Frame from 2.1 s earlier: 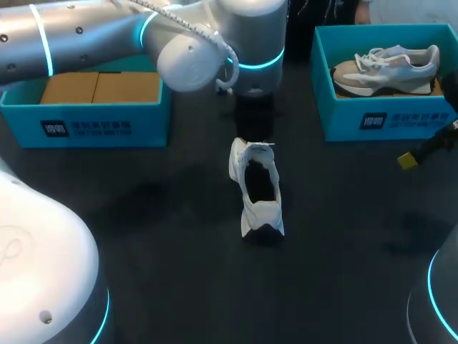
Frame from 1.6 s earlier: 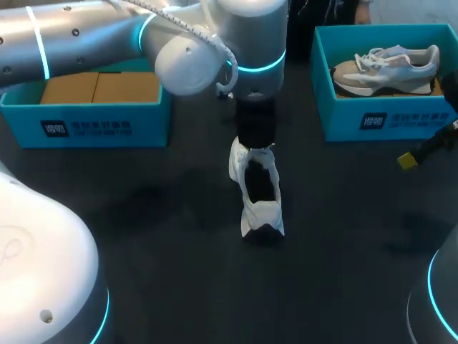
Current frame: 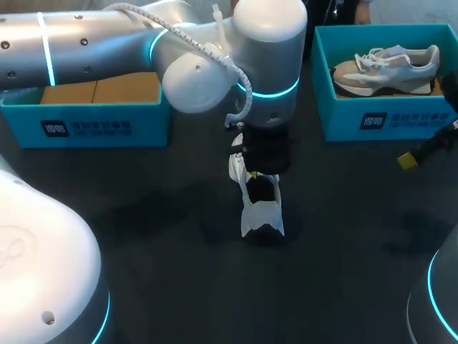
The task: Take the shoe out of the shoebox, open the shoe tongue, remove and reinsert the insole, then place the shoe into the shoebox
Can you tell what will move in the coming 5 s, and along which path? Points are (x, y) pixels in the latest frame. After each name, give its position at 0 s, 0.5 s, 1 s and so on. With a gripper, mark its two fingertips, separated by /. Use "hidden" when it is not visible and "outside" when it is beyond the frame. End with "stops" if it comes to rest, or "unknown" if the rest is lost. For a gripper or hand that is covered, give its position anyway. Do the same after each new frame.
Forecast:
robot's left gripper: (264, 171)/(255, 174) (258, 172)/(258, 173) (256, 173)/(256, 173) (260, 183)/(260, 183) (266, 195)/(266, 195) (264, 193)/(258, 214) (263, 190)/(259, 229) (261, 200)/(261, 238) (264, 206)/(265, 242) (266, 211)/(267, 242) (264, 223)/(264, 236)

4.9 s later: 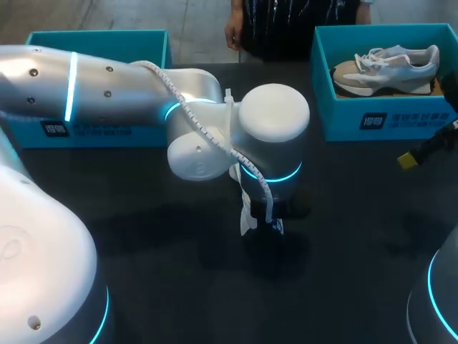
white sneaker with black logo: (257, 186) (257, 186) (255, 181) (258, 154) (256, 129) (256, 117) (250, 112) (222, 103) (180, 90) (140, 76) (105, 61)
robot's left gripper: (264, 223)/(264, 236) (264, 224)/(265, 236) (263, 219)/(263, 231) (265, 196)/(265, 207) (262, 175)/(262, 187) (263, 166)/(263, 179) (262, 166)/(261, 179) (229, 146)/(229, 158) (187, 129)/(187, 141) (142, 110)/(142, 121) (104, 99)/(103, 109)

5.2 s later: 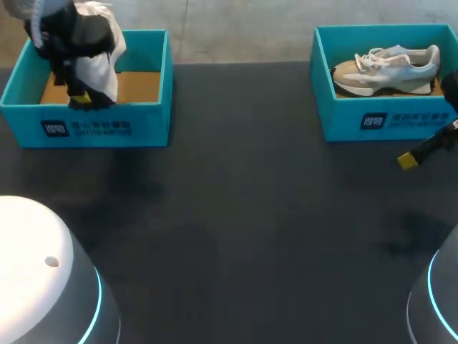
white sneaker with black logo: (92, 54) (82, 51) (72, 47) (62, 43) (37, 36) (24, 32) (25, 30) (35, 32) (44, 34) (53, 38) (58, 47)
robot's left gripper: (89, 92)/(88, 102) (71, 83)/(68, 92) (73, 81)/(70, 90) (49, 76)/(46, 85) (23, 68)/(20, 76) (11, 62)/(8, 70) (14, 61)/(11, 69) (14, 59)/(10, 67) (5, 57)/outside outside (1, 52)/outside

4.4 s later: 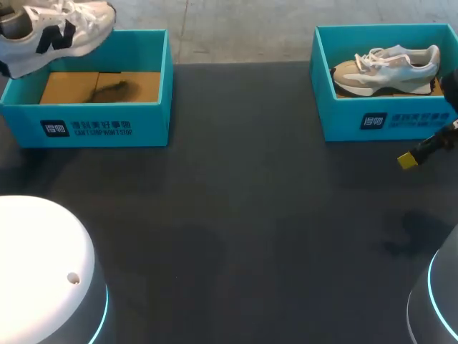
white sneaker with black logo: (52, 36) (57, 45) (62, 55) (68, 57) (77, 72) (82, 81) (85, 88) (88, 94) (90, 99) (91, 101) (92, 104)
robot's left gripper: outside (1, 52)/outside outside (8, 60)/outside (25, 73)/(15, 73) (31, 87)/(22, 87) (35, 94)/(26, 94) (38, 100)/(29, 100) (39, 106)/(30, 105) (41, 110)/(33, 109) (43, 112)/(34, 111)

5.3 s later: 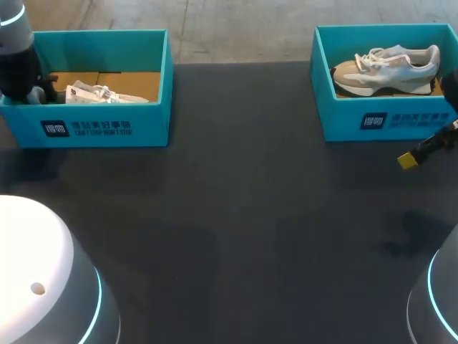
robot's left gripper: (51, 107)/(29, 106) (54, 90)/(20, 91) (49, 66)/(15, 71) (42, 50)/(8, 56) stops
robot's right gripper: (402, 164)/(421, 150) (402, 164)/(421, 150) (402, 164)/(421, 150) (402, 164)/(421, 150) (402, 164)/(421, 150) (405, 154)/(426, 141) (409, 116)/(436, 106) (414, 81)/(451, 79) (413, 73)/(451, 72) (413, 73)/(451, 71) (414, 54)/(454, 50)

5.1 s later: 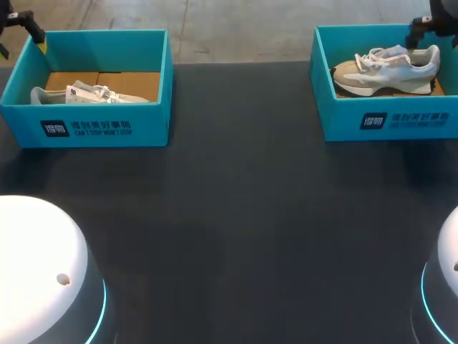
robot's right gripper: (413, 51)/(452, 45) (416, 41)/(453, 36) (418, 42)/(453, 38) (427, 46)/(448, 44) (428, 45)/(447, 44) (430, 51)/(446, 51) (429, 59)/(445, 58) (426, 67)/(442, 66) (426, 72)/(441, 71) (432, 74)/(438, 74) (432, 71)/(438, 71)

